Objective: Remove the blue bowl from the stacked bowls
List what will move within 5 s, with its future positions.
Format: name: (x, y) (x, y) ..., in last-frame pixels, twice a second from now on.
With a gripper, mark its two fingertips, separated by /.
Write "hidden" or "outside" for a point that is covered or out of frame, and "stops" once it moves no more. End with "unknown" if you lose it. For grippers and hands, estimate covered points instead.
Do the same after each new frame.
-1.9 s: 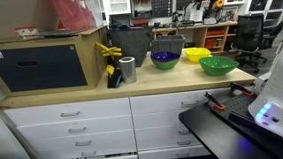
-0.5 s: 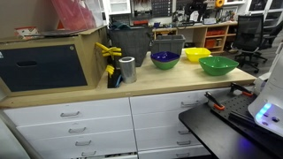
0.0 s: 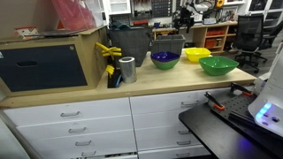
blue bowl: (165, 59) (165, 59) (165, 59) (165, 59) (164, 59) (162, 59) (159, 59) (151, 61) (142, 57) (143, 57) (141, 53)
red bowl: (165, 60) (165, 60) (165, 60) (165, 60) (164, 60) (162, 61) (159, 61) (151, 63) (144, 61) stops
light green bowl: (165, 62) (165, 62) (165, 62) (165, 62) (164, 63) (162, 63) (159, 63) (151, 66) (144, 67) stops
gripper: (187, 33)/(178, 34) (183, 41)/(174, 42) (184, 46)/(174, 48) (184, 52)/(175, 53) (180, 57)/(177, 58) (177, 56)/(176, 56) (173, 53)/(172, 53) (166, 57)/(165, 57) (158, 54)/(157, 54) (158, 52)/(157, 51) (156, 48)/(156, 48)

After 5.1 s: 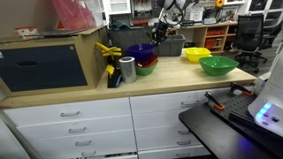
blue bowl: (141, 52) (145, 43) (154, 41) (163, 44) (166, 49) (165, 50) (164, 51) (165, 52) (169, 56) stops
gripper: (156, 47)/(155, 47) (160, 38)/(159, 38) (169, 35)/(168, 35) (179, 37)/(178, 37) (181, 42)/(180, 42) (178, 45)/(178, 45) (177, 47)/(176, 47) (178, 47)/(177, 47) (182, 44)/(177, 44) (180, 39)/(170, 39) (181, 30)/(170, 31)

